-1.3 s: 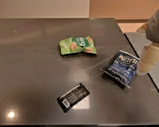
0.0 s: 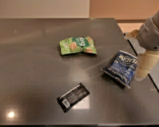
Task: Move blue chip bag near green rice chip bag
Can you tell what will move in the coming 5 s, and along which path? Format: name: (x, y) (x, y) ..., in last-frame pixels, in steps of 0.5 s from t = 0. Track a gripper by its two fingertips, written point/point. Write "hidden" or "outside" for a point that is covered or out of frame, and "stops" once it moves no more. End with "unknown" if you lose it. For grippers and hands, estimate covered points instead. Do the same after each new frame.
blue chip bag: (122, 68) (122, 68) (122, 68) (122, 68) (122, 68) (122, 68) (122, 67) (119, 63) (114, 56) (109, 50) (105, 47)
robot gripper: (125, 37)/(138, 79) (118, 46)/(136, 85) (113, 52)/(134, 89) (111, 56)/(131, 90) (110, 60)/(127, 88) (110, 64)/(123, 84) (111, 68)/(118, 80) (110, 65)/(115, 74) (106, 58)/(110, 67) (101, 52)/(104, 60) (96, 48)/(100, 57)

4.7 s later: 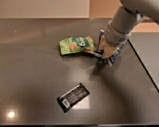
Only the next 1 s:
blue chip bag: (108, 48) (104, 48) (99, 53)
robot gripper: (99, 50)/(103, 58) (95, 48)/(99, 57) (93, 46)/(97, 59)

